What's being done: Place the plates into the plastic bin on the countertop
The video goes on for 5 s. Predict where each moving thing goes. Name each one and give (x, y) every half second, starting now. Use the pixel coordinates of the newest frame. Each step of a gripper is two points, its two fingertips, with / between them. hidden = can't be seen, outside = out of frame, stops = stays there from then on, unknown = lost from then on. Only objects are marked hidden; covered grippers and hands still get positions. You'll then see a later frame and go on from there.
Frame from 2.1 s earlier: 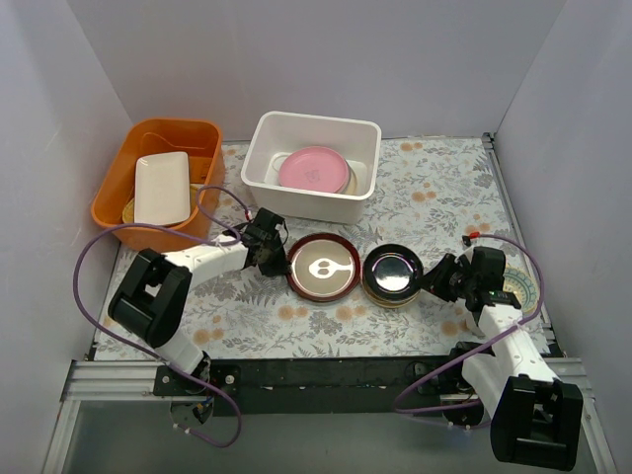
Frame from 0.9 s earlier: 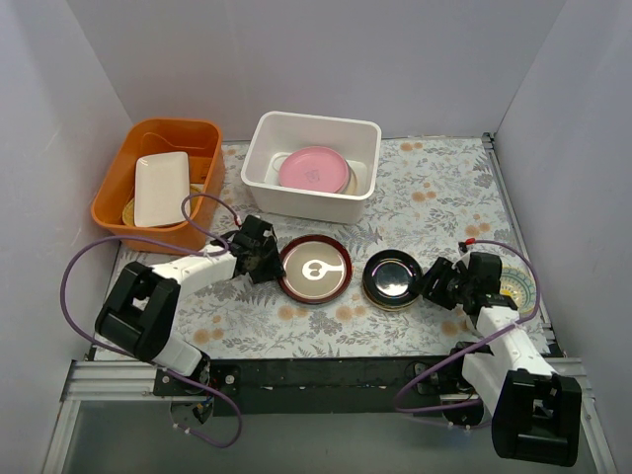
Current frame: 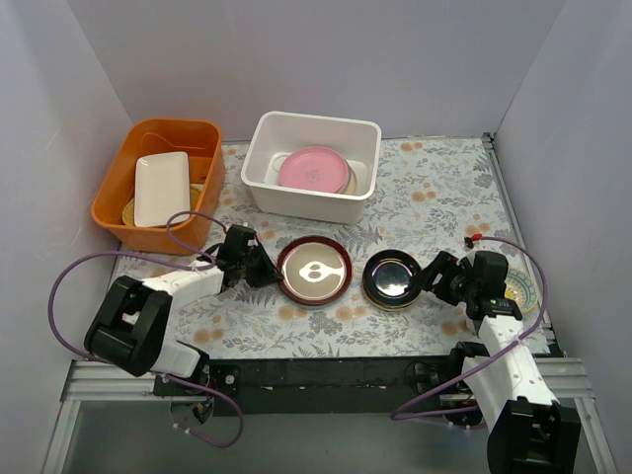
red-rimmed beige plate: (314, 270) (306, 274) (301, 276) (303, 257) (307, 237) (313, 207) (318, 169) (316, 145) (319, 151) (320, 160) (319, 163)
robot's left gripper: (279, 278)/(281, 276) (272, 279)/(274, 278) (267, 278)/(269, 277) (267, 262)/(270, 261) (267, 238)/(270, 237) (276, 212)/(278, 210) (280, 173)/(283, 171) (280, 146)/(283, 145) (286, 155)/(288, 153) (287, 163)/(290, 161) (287, 166)/(289, 164)

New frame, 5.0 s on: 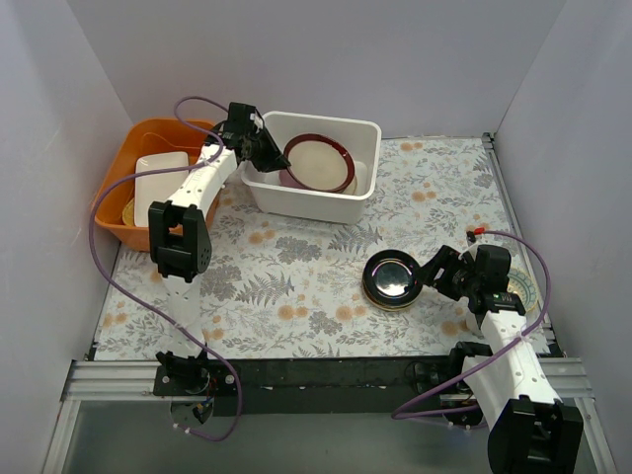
robot's left gripper: (287, 165)/(289, 164) (283, 175)/(288, 171) (277, 171)/(300, 154) (272, 145)/(295, 126) (277, 166)/(301, 150) (309, 252)/(338, 244) (323, 263)/(355, 258) (339, 261)/(360, 258) (359, 259)/(369, 258) (361, 268)/(370, 267) (365, 269)/(370, 269)

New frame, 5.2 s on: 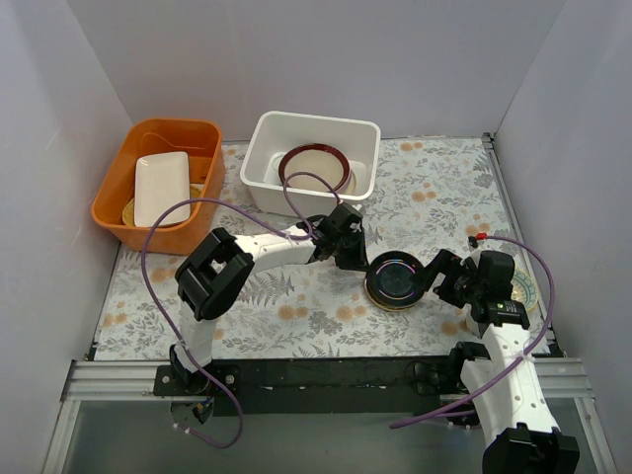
glossy black plate: (395, 278) (391, 279) (386, 278) (388, 280) (388, 282) (387, 282) (387, 282) (382, 281) (372, 272) (355, 240) (337, 201)
robot's left gripper: (368, 270)/(370, 270) (365, 267)/(367, 267) (358, 267)/(360, 267) (354, 271)/(356, 271) (352, 273)/(366, 272) (360, 274)/(368, 273) (358, 284)/(365, 284) (360, 282)/(362, 282) (348, 277)/(350, 277) (327, 241)/(329, 241) (312, 207)/(314, 206)
robot's right gripper: (411, 277)/(433, 288) (411, 277)/(433, 288) (407, 275)/(427, 284) (403, 282)/(418, 290) (404, 281)/(417, 289) (403, 281)/(416, 288) stops

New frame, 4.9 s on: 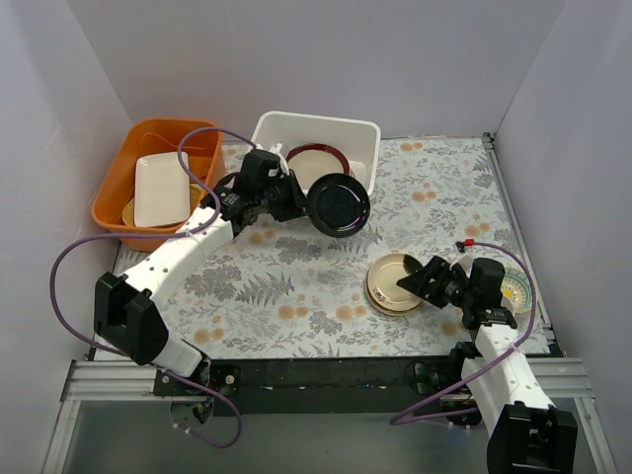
glossy black plate: (338, 205) (332, 177) (324, 159) (316, 155) (315, 158) (315, 166) stops
robot's left gripper: (313, 211)/(315, 211) (308, 182)/(310, 181) (300, 166)/(301, 165) (294, 163)/(296, 162) (295, 165)/(297, 164) (295, 175)/(301, 171) (290, 180)/(308, 167) (287, 163)/(310, 146) (299, 156)/(325, 142) (320, 215)/(349, 208) (336, 239)/(364, 237)
robot's right gripper: (398, 281)/(412, 288) (399, 275)/(413, 281) (400, 272)/(414, 279) (401, 273)/(415, 279) (401, 273)/(415, 279) (400, 273)/(415, 280) (400, 273)/(415, 280) (400, 274)/(415, 281) (401, 270)/(417, 277) (408, 267)/(426, 274) (413, 274)/(432, 282)

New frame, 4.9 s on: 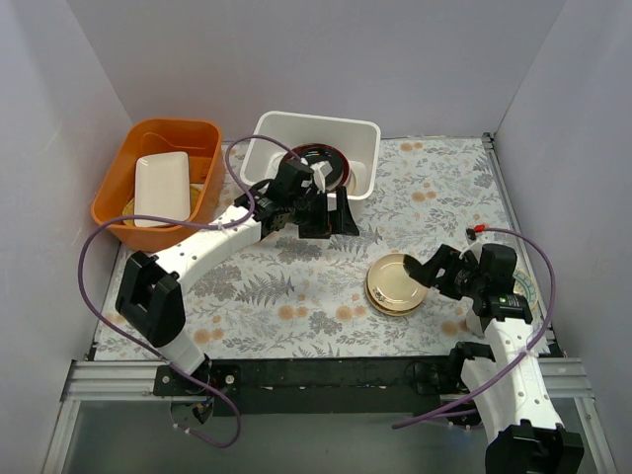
cream plate with dark patch: (397, 281) (397, 281) (398, 281) (398, 279) (399, 276) (396, 268) (390, 264) (389, 260) (386, 258) (381, 254) (368, 207)
robot's left gripper: (330, 236)/(359, 232) (346, 249)/(374, 248) (345, 264)/(373, 262) (345, 265)/(372, 264) (341, 275)/(369, 272) (347, 276)/(371, 272) (355, 272)/(375, 269) (366, 275)/(372, 274) (367, 276)/(369, 275) (363, 266)/(366, 266) (351, 222)/(354, 222)
robot's right gripper: (411, 273)/(430, 280) (421, 277)/(435, 284) (422, 287)/(428, 291) (426, 287)/(426, 287) (427, 284)/(427, 284) (425, 274)/(425, 274) (417, 270)/(417, 270) (413, 266)/(413, 266) (404, 261)/(422, 269) stops

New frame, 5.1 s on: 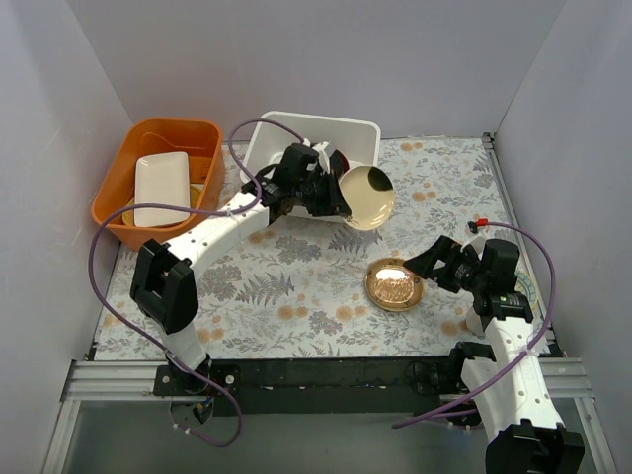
cream plate with dark patch: (365, 198) (359, 154) (350, 145) (332, 141) (323, 153) (322, 165) (319, 169) (317, 167) stops
robot's left gripper: (347, 212)/(350, 211) (343, 171)/(345, 171) (335, 163)/(338, 162) (321, 157)/(323, 156) (312, 170)/(314, 169) (310, 181)/(312, 180) (304, 187)/(314, 180) (296, 189)/(312, 177) (292, 169)/(310, 155) (290, 169)/(310, 157) (303, 230)/(323, 220)
robot's right gripper: (405, 262)/(425, 272) (405, 262)/(425, 272) (405, 265)/(425, 274) (404, 267)/(424, 277) (404, 269)/(423, 279) (403, 270)/(423, 280) (403, 271)/(423, 280) (403, 271)/(423, 280) (403, 271)/(423, 281) (407, 274)/(425, 284) (416, 288)/(424, 293)

